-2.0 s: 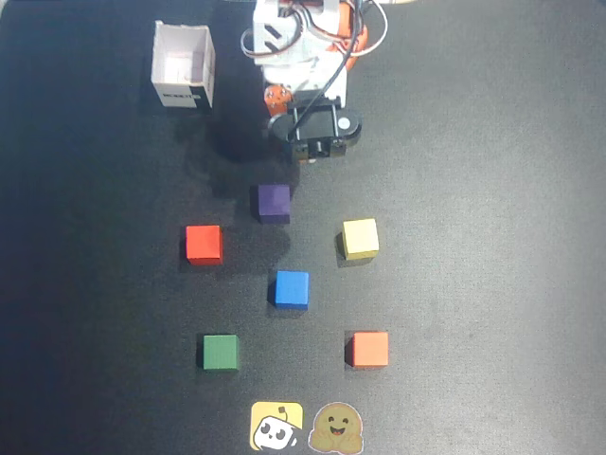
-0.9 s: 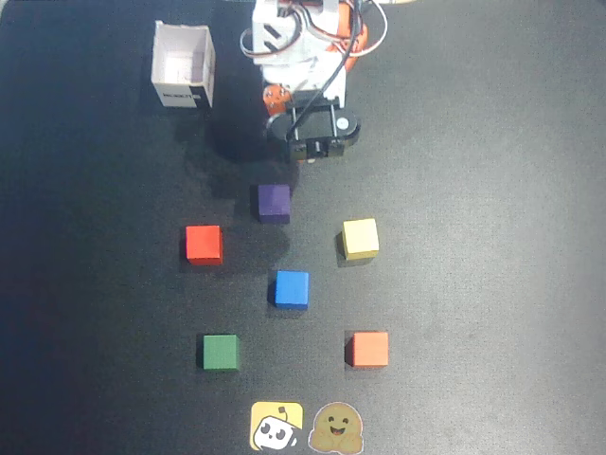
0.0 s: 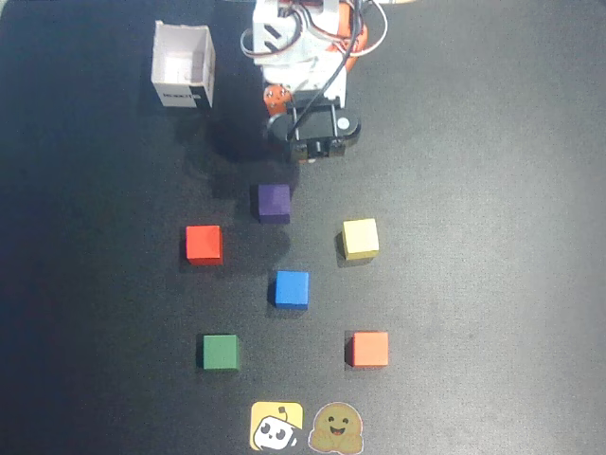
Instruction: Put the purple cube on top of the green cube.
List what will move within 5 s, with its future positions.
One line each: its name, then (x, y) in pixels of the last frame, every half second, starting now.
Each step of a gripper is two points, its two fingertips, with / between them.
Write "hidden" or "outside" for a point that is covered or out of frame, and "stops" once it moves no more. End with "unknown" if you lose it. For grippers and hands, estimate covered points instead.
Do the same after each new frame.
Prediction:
purple cube: (274, 204) (274, 204) (274, 204) (274, 204) (274, 204) (274, 204) (276, 204) (277, 205) (273, 206) (261, 210) (249, 213)
gripper: (299, 169)/(299, 168) (299, 169)/(299, 168) (299, 169)/(299, 168) (298, 168)/(298, 163) (297, 169)/(299, 153) (295, 191)/(297, 171) (296, 218)/(296, 190) (292, 227)/(293, 202) (291, 221)/(292, 203) (281, 214)/(282, 196) (260, 240)/(265, 223)

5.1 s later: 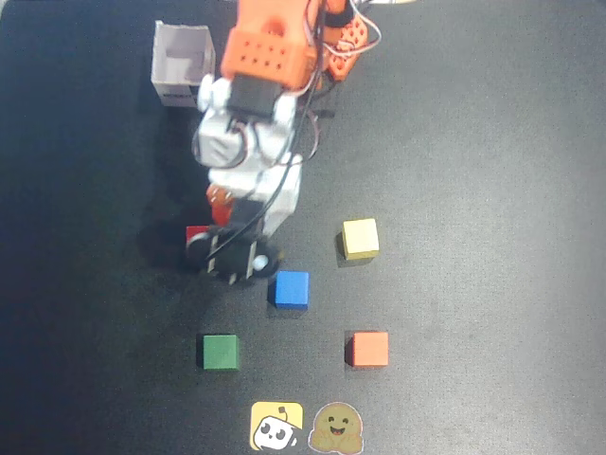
purple cube: (246, 214) (230, 265) (216, 303) (214, 313) (215, 319) (216, 326) (217, 330) (217, 333) (216, 337) (210, 344) (209, 346)
gripper: (251, 249)/(256, 232) (233, 299)/(239, 281) (220, 332)/(227, 313) (213, 349)/(218, 330) (219, 350)/(223, 331) (225, 358)/(229, 339) (224, 361)/(228, 342) (222, 367)/(227, 347) (222, 360)/(228, 341) (217, 371)/(223, 351) (215, 371)/(221, 352)

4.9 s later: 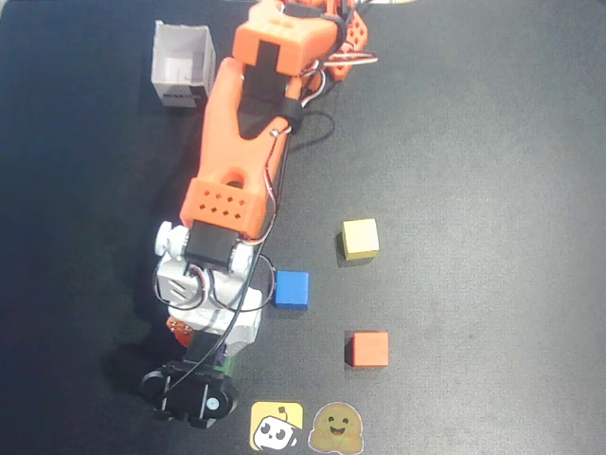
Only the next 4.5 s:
gripper: (215, 371)/(221, 352) (216, 370)/(222, 351) (220, 375)/(227, 353) (220, 375)/(229, 347) (223, 376)/(234, 343) (227, 379)/(237, 346) (225, 361)/(234, 328) (239, 284)/(239, 283) (265, 214)/(265, 214) (289, 170)/(289, 170)

